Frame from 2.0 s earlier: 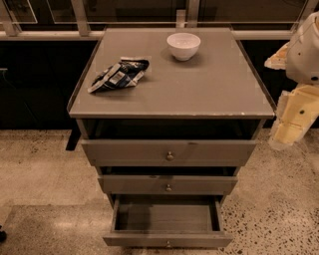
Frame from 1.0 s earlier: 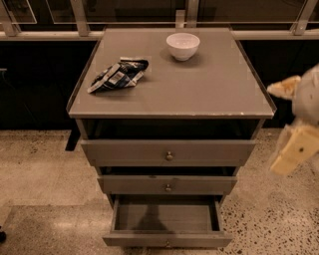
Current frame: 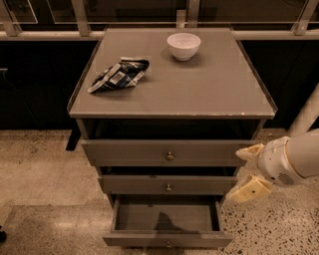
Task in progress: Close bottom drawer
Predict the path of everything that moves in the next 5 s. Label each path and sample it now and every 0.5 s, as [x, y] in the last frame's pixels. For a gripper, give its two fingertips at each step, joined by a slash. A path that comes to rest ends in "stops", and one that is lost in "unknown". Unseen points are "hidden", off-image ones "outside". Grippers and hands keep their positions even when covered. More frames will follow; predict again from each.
robot gripper with yellow fingers: [237, 153]/[229, 198] [231, 166]/[227, 184] [230, 174]/[229, 178] [221, 199]/[221, 203] [206, 226]/[206, 230] [203, 230]/[203, 233] [204, 235]/[203, 238] [203, 237]/[203, 240] [198, 238]/[198, 241] [197, 239]/[197, 242] [197, 240]/[197, 243]

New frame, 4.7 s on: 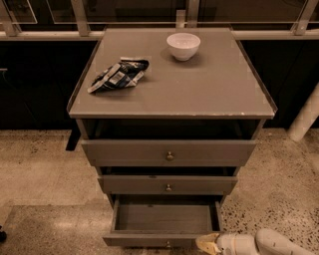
gray wooden drawer with metal knob: [167, 220] [167, 220] [167, 220] [167, 220] [167, 218] [167, 215] [167, 211] [167, 208] [166, 205] [167, 203] [167, 200]
robot gripper with yellow fingers: [196, 240]/[196, 243] [198, 241]/[197, 244] [199, 242]/[198, 245] [199, 242]/[199, 245] [198, 241]/[197, 244] [197, 237]/[197, 240] [197, 232]/[197, 235] [197, 227]/[197, 230] [192, 225]/[192, 228] [194, 224]/[193, 227] [193, 219]/[192, 222]

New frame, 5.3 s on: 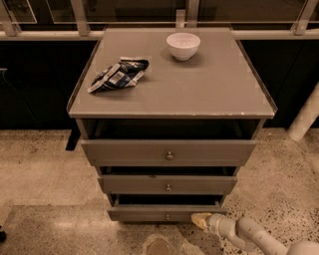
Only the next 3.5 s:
robot gripper with yellow fingers: [192, 216]/[192, 219] [191, 212]/[191, 215] [190, 209]/[190, 212] [189, 207]/[189, 210] [193, 211]/[193, 214] [197, 215]/[196, 218] [196, 215]/[196, 218] [206, 212]/[193, 226]

